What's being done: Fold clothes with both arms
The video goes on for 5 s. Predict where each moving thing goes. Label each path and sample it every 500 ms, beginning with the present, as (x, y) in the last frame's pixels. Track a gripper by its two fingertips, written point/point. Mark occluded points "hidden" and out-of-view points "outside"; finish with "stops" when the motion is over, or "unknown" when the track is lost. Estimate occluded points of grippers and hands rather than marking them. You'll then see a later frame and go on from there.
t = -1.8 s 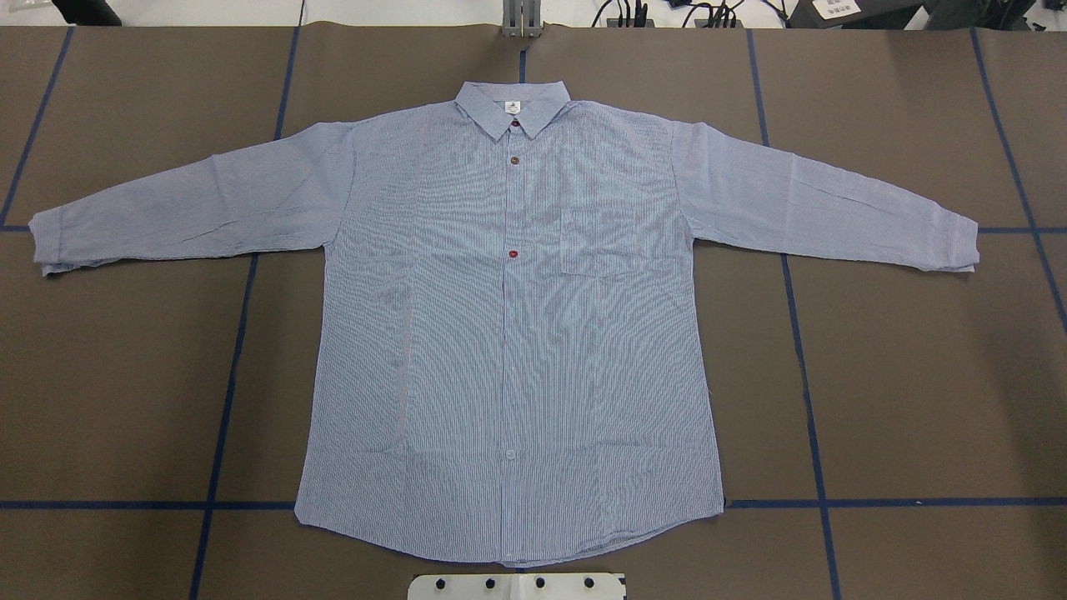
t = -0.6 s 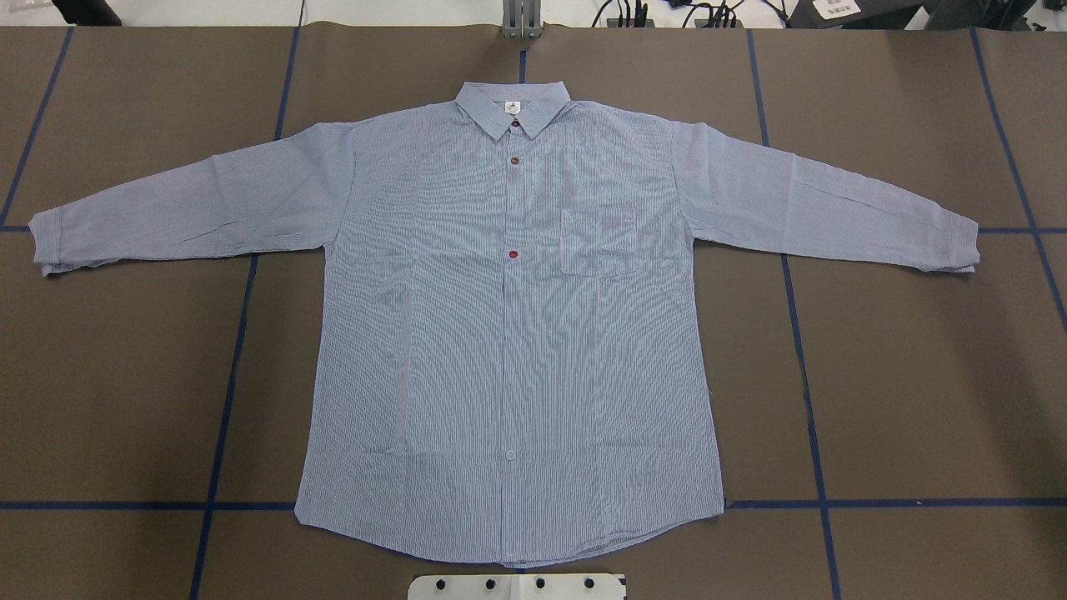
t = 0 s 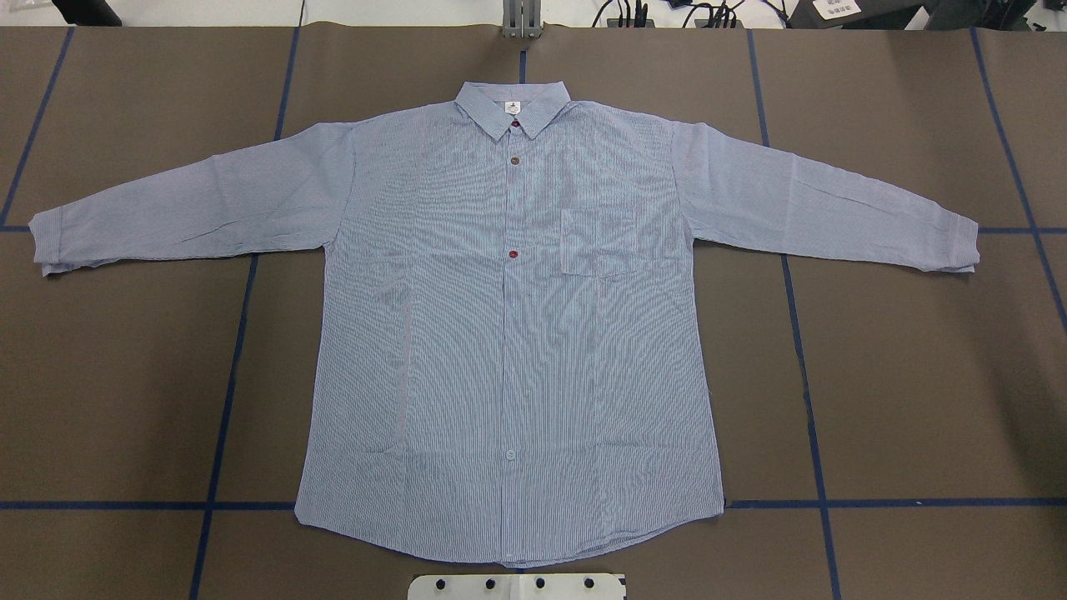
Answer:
blue striped shirt: (509, 307) (509, 307) (509, 307) (509, 307) (509, 307) (509, 307) (508, 307) (507, 307) (498, 310) (486, 314) (480, 317)
robot's right gripper: outside (987, 227)/(1041, 212) (958, 244)/(1009, 229) (949, 257)/(1000, 242) (951, 261)/(994, 250) (949, 261)/(985, 255) (947, 250)/(952, 250) (913, 214)/(913, 214) (743, 136)/(743, 136) (572, 71)/(572, 71) (478, 40)/(478, 40)

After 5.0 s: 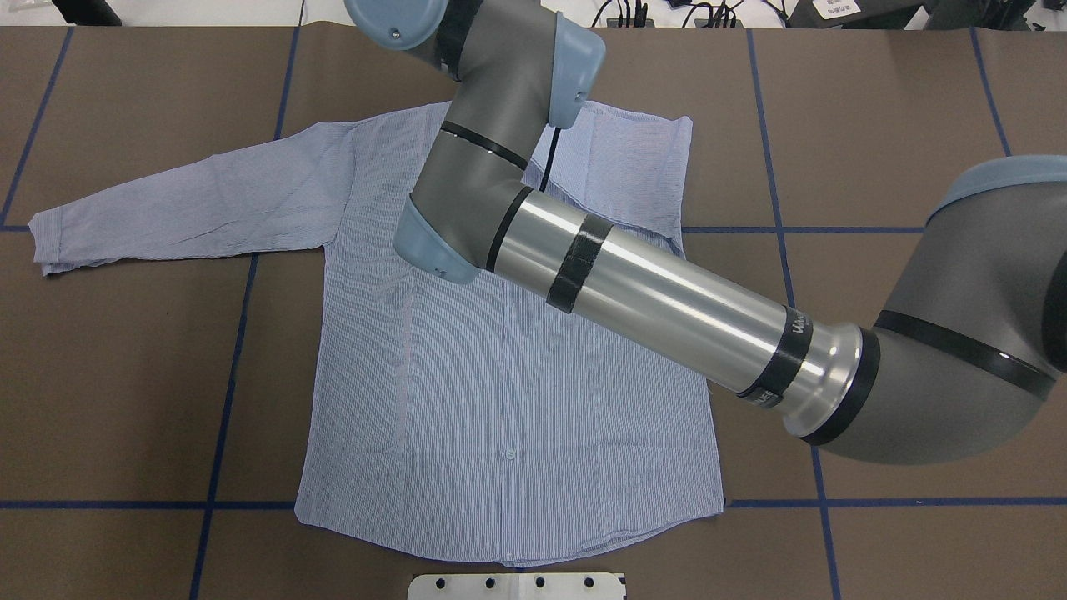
robot's left gripper: outside outside outside outside outside outside/(38, 190) (5, 214)/(57, 232) (32, 244)/(78, 262) (24, 257)/(70, 274) (32, 254)/(76, 271) (45, 252)/(81, 266)
robot's right gripper: (475, 43)/(476, 43) (418, 79)/(433, 84) (352, 68)/(411, 89) (412, 44)/(483, 60) (623, 66)/(696, 74) (877, 105)/(950, 105) (1016, 154)/outside (1025, 155)/outside stops

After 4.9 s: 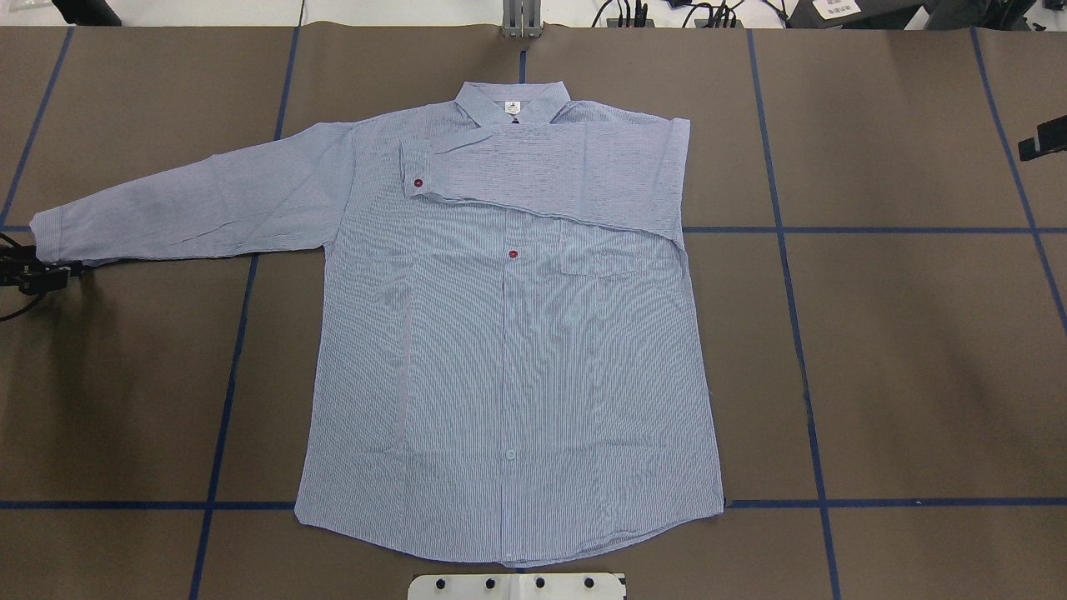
blue striped shirt: (480, 318) (480, 318) (480, 318) (488, 320) (500, 324) (510, 330) stops
robot's left gripper: (41, 252)/(81, 267) (63, 255)/(77, 260) (71, 236)/(76, 238) (133, 158)/(138, 159) (293, 88)/(299, 89) (484, 96)/(490, 96) (558, 134)/(566, 133) (588, 154)/(642, 143) (573, 154)/(639, 152) (435, 198)/(501, 209) (292, 259)/(360, 272)
robot's right gripper: (1024, 152)/outside (1024, 151)/outside (1024, 151)/outside (1025, 152)/outside (1025, 153)/outside (1025, 155)/outside (1025, 155)/outside (1025, 154)/outside (993, 150)/(1062, 150) (827, 198)/(892, 213) (717, 324)/(786, 339)

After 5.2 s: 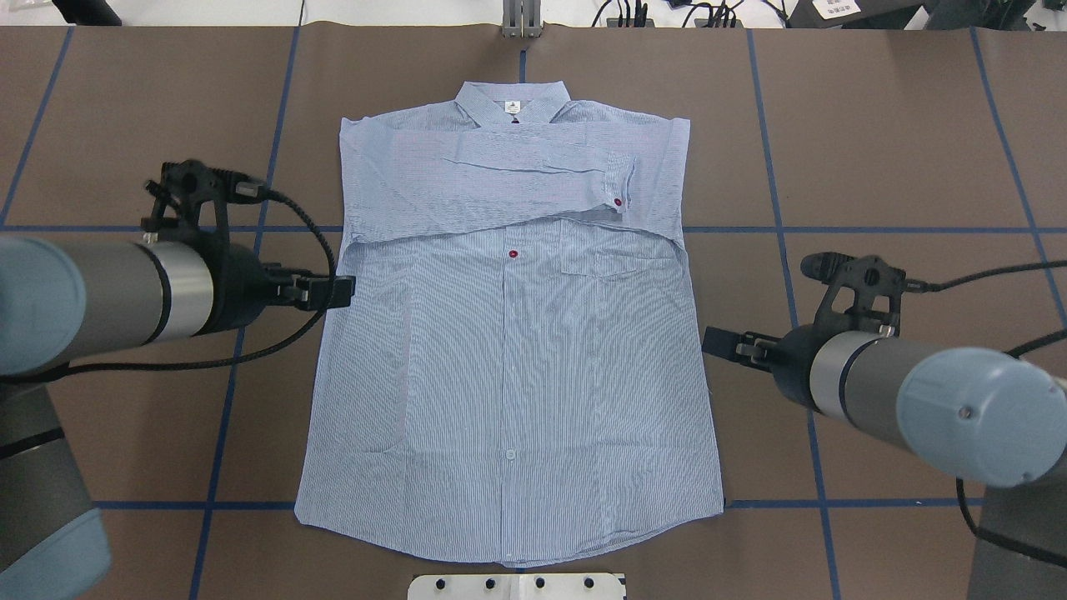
robot's left gripper: (274, 300)/(340, 311) (259, 416)/(321, 418) (274, 450)/(318, 451) (293, 473)/(328, 475) (293, 494)/(327, 496) (294, 503)/(326, 505) (296, 504)/(326, 506) (296, 505)/(325, 507) (310, 507)/(323, 508) (314, 506)/(317, 506) (311, 503)/(312, 504)
robot's right gripper: (706, 356)/(776, 372) (692, 384)/(762, 400) (691, 384)/(761, 401) (690, 387)/(760, 403) stops

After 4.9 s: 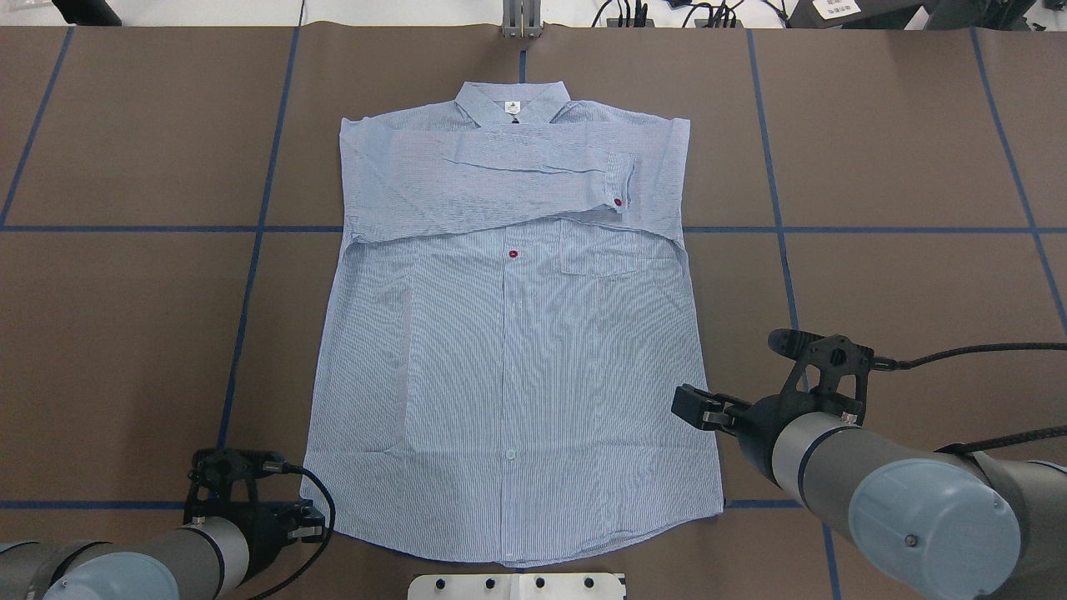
robot's left gripper: (311, 504)/(312, 505) (308, 501)/(309, 501) (310, 510)/(311, 510) (309, 510)/(310, 510) (308, 511)/(309, 511) (309, 509)/(310, 509) (310, 508)/(311, 508) (311, 508)/(312, 508) (310, 506)/(311, 506) (314, 504)/(315, 504) (295, 490)/(296, 490)
robot's right gripper: (685, 393)/(756, 409) (686, 397)/(757, 412) (685, 420)/(750, 433) (702, 441)/(752, 451) (715, 472)/(745, 479) (716, 493)/(744, 500) (717, 507)/(740, 512) (716, 514)/(737, 519) (715, 518)/(723, 519) (714, 486)/(714, 486) (751, 427)/(752, 427)

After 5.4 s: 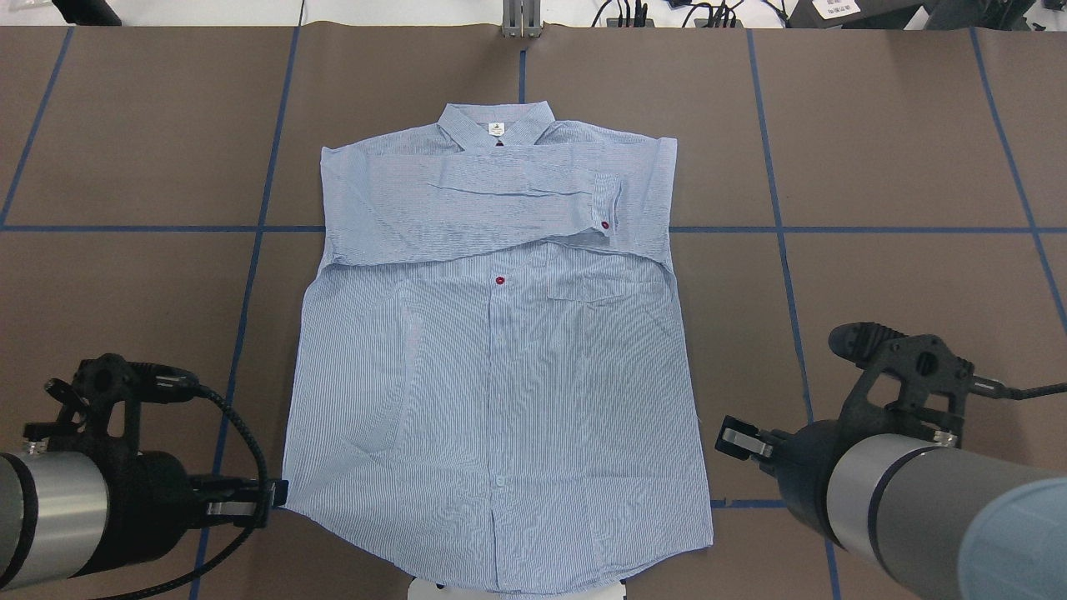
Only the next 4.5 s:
blue striped shirt: (499, 355) (502, 355) (502, 355) (502, 355) (502, 355) (502, 355) (502, 355) (511, 339) (521, 321) (530, 303)
robot's left gripper: (287, 489)/(288, 489) (303, 479)/(304, 479) (302, 465)/(303, 465) (303, 460)/(304, 460) (304, 460)/(305, 460) (303, 459)/(304, 459) (304, 459)/(305, 459) (323, 458)/(324, 458) (310, 420)/(311, 420) (323, 320)/(324, 320)
robot's right gripper: (739, 442)/(740, 442) (646, 449)/(681, 459) (660, 479)/(722, 497) (684, 510)/(734, 524) (688, 526)/(730, 538) (683, 534)/(717, 543) (688, 533)/(688, 533) (735, 468)/(736, 469) (803, 401)/(804, 401) (756, 351)/(757, 351)

